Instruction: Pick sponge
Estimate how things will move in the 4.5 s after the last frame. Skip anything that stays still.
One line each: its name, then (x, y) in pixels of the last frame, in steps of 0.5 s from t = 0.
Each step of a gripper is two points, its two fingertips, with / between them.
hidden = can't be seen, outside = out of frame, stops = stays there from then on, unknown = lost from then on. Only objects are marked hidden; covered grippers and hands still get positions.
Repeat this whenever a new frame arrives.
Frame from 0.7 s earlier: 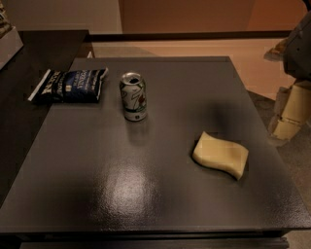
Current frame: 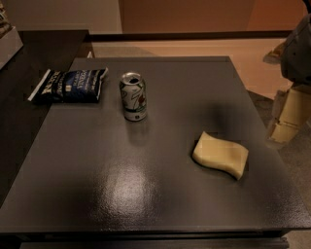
yellow sponge: (221, 155) (221, 155) (221, 155) (221, 155) (221, 155) (220, 154) (220, 153) (218, 145) (215, 124) (212, 98)
robot gripper: (274, 145)/(266, 60) (263, 162)/(258, 77) (253, 179)/(249, 94) (243, 188)/(244, 108) (231, 191)/(236, 115) (228, 182)/(231, 124) (224, 172)/(226, 133) (221, 160)/(221, 133) (217, 140)/(218, 112) (214, 114)/(215, 85)

